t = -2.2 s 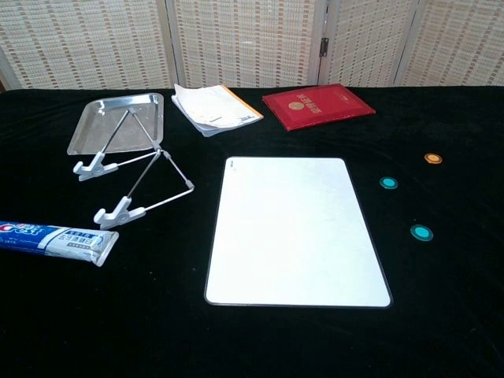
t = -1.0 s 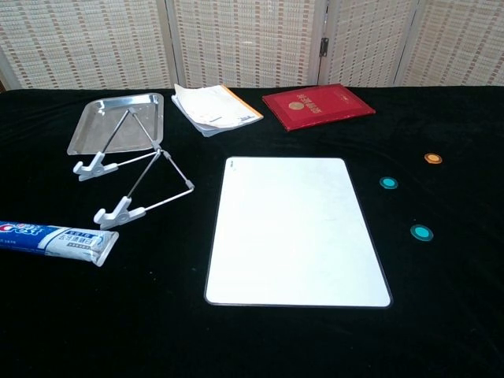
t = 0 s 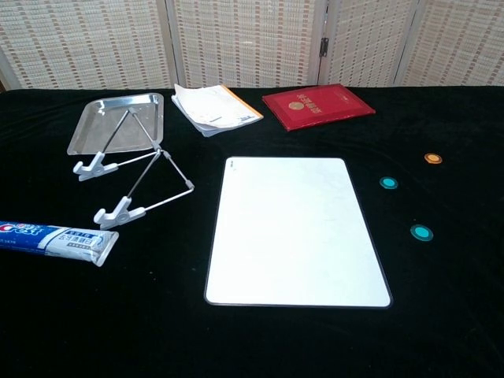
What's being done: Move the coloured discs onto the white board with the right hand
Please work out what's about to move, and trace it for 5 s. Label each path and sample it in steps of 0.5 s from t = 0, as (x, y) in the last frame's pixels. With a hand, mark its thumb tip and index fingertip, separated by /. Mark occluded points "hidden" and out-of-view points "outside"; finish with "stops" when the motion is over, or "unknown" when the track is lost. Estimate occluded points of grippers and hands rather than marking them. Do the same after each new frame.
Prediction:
orange disc: hidden hidden hidden (477, 244) (349, 244) (304, 256) (288, 266) stops
right robot hand: outside outside outside (475, 249)/(452, 225) (360, 255)/(339, 235) (357, 207)/(330, 176) (396, 156)/(367, 119) (437, 149)/(416, 126) (443, 161)/(427, 144) (442, 165)/(428, 150) (442, 165)/(429, 152)

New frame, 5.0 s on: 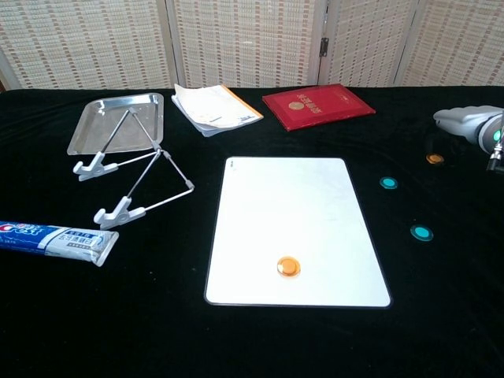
orange disc: (435, 158) (430, 151) (378, 186) (341, 242) (331, 264) (328, 270) stops
right robot hand: (442, 165)/(429, 152) (437, 158)/(424, 144) (385, 195)/(368, 181) (351, 252)/(327, 238) (342, 271)/(314, 256) (356, 249)/(321, 226) (398, 222)/(363, 194) (438, 236)/(410, 214) (435, 243)/(409, 223) (435, 242)/(412, 223) (435, 238)/(415, 220)

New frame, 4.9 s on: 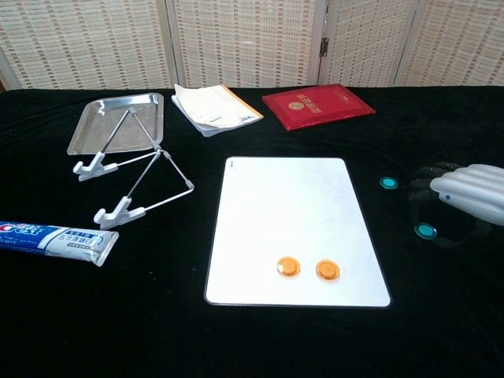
teal disc: (425, 231) (366, 214) (316, 209) (286, 209) stops
teal disc: (388, 183) hidden hidden hidden (388, 183) (388, 183) (388, 183) (388, 183) (388, 182) (384, 180) (335, 189)
right robot hand: (436, 241)/(416, 223) (375, 224)/(356, 208) (325, 215)/(306, 199) (294, 208)/(275, 193) (331, 178)/(306, 152) (407, 170)/(385, 147) (409, 191)/(389, 172) (398, 191)/(383, 176) (395, 190)/(382, 177) (391, 187)/(377, 174) (342, 199)/(326, 184)

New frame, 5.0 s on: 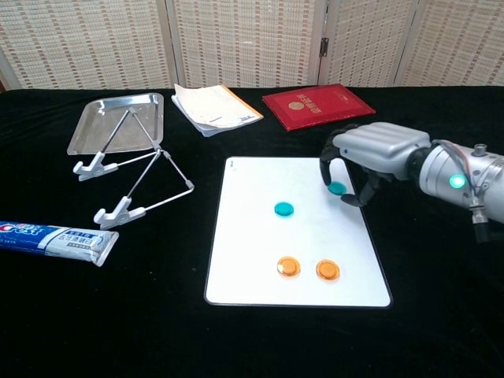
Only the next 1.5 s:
teal disc: (336, 188) (310, 203) (310, 208) (310, 208)
right robot hand: (343, 198)/(328, 183) (317, 213)/(302, 198) (320, 213)/(291, 187) (373, 158)/(347, 119)

